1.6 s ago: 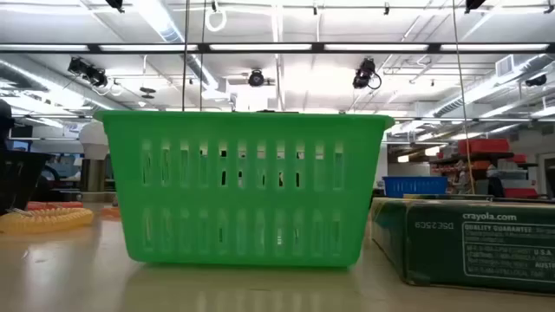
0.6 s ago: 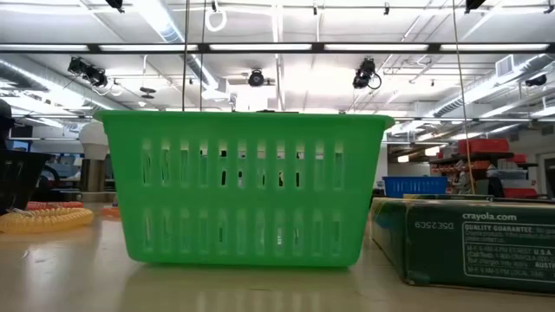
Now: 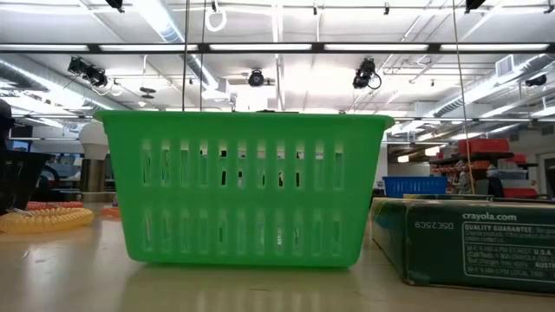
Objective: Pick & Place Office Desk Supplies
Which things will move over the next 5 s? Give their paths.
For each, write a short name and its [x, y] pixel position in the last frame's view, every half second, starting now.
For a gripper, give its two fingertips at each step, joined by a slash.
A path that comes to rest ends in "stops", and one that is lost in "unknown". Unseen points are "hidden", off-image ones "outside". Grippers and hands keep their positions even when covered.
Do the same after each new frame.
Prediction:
robot's left gripper: outside outside outside outside outside outside outside [167, 11]/outside [177, 60]/[172, 41] [171, 68]/[161, 47] [168, 81]/[156, 63]
robot's right gripper: outside outside outside outside outside outside outside [420, 26]/[417, 37] [395, 72]/[394, 83] [400, 91]/[397, 102] [401, 105]/[395, 117]

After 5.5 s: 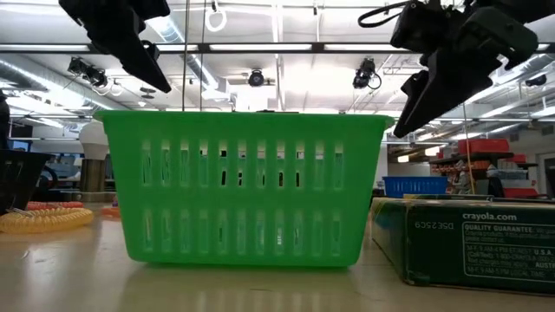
robot's left gripper: [168, 93]/[157, 80] [168, 123]/[158, 109] [174, 114]/[161, 98] [170, 99]/[147, 79] [165, 90]/[135, 65] [164, 84]/[132, 56] [166, 81]/[135, 52] stops
robot's right gripper: [407, 129]/[396, 135] [415, 152]/[409, 154] [407, 158]/[420, 165] [426, 170]/[449, 177] [442, 179]/[470, 181] [426, 177]/[458, 180] [422, 175]/[454, 181] [416, 173]/[449, 181] [419, 185]/[450, 194] [407, 169]/[430, 176] [406, 173]/[406, 173]

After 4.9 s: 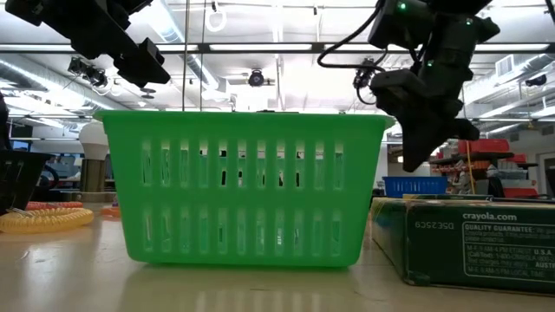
small crayon box: [449, 205] [449, 205] [456, 205] [463, 205] stops
robot's left gripper: [167, 79]/[135, 51] [168, 80]/[135, 51] [168, 79]/[135, 51] [170, 76]/[138, 46] [173, 71]/[141, 41] [174, 69]/[142, 38] [175, 67]/[143, 35] [176, 65]/[144, 33] [178, 62]/[146, 29] [174, 59]/[139, 25] [175, 59]/[139, 26]
robot's right gripper: [407, 171]/[408, 172] [413, 199]/[414, 199] [471, 214]/[471, 214] [490, 203]/[490, 203] [479, 204]/[480, 204] [430, 202]/[430, 202] [464, 202]/[464, 202] [501, 201]/[501, 201] [474, 185]/[474, 185] [432, 186]/[438, 184] [423, 191]/[435, 186]

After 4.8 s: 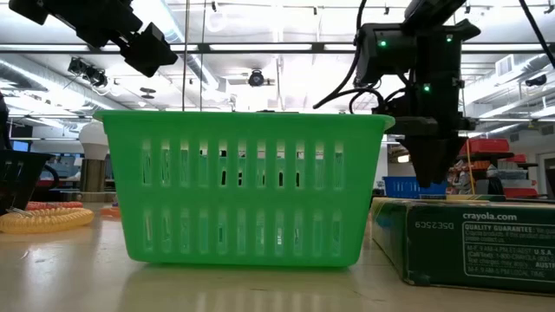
small crayon box: [464, 205] [464, 205] [467, 205] [471, 205] [465, 201] [459, 198] [443, 182] [426, 166] [413, 166] [401, 171] [398, 175]
robot's left gripper: [175, 59]/[139, 26] [174, 60]/[139, 27] [173, 60]/[137, 26] [171, 59]/[134, 24] [166, 54]/[124, 18] [168, 55]/[127, 20] stops
robot's right gripper: [424, 188]/[437, 183] [428, 202]/[436, 195] [437, 211]/[445, 202] [452, 211]/[456, 205] [453, 202]/[453, 202] [457, 198]/[457, 198] [428, 151]/[428, 151] [429, 128]/[429, 128] [416, 128]/[416, 128] [407, 136]/[407, 136] [410, 145]/[410, 145]

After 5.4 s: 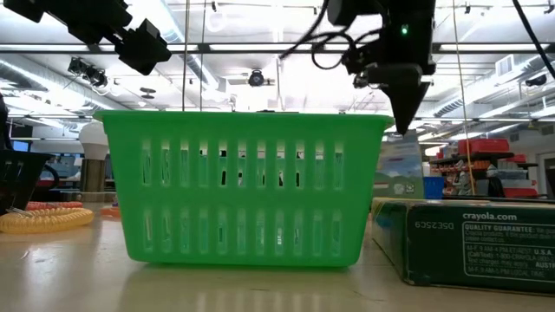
robot's left gripper: [169, 56]/[129, 21] [170, 57]/[131, 22] [169, 57]/[130, 23] [169, 57]/[130, 23] [169, 57]/[130, 23] [171, 56]/[132, 23] [176, 52]/[140, 20] [181, 43]/[147, 9] [185, 38]/[152, 4] stops
robot's right gripper: [402, 132]/[402, 132] [396, 131]/[396, 131] [393, 132]/[393, 132] [391, 132]/[391, 132] [387, 134]/[396, 132] [387, 106]/[397, 103] [434, 134]/[448, 132] [422, 140]/[435, 147] [423, 153]/[433, 158] [422, 170]/[433, 174] [422, 182]/[432, 187]

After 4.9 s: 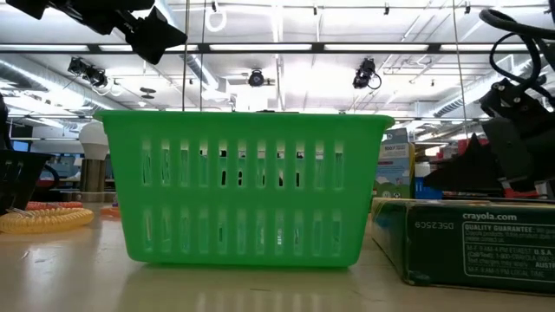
small crayon box: [389, 170] [389, 170] [389, 170] [389, 170] [389, 170] [389, 170] [390, 170] [388, 170] [384, 163] [355, 114] [322, 56]
robot's left gripper: [185, 39]/[152, 4] [191, 31]/outside [191, 32]/outside [192, 33]/outside [192, 32]/outside [192, 33]/outside [192, 32]/outside [192, 32]/outside [198, 39]/[178, 10] [204, 33]/[189, 9] [196, 19]/outside
robot's right gripper: [423, 182]/[433, 186] [417, 180]/[427, 179] [407, 185]/[421, 180] [405, 173]/[422, 172] [400, 167]/[418, 167] [392, 170]/[408, 169] [382, 172]/[394, 172] [380, 174]/[386, 174] [376, 166]/[381, 166] [354, 113]/[357, 117] [321, 57]/[322, 64]

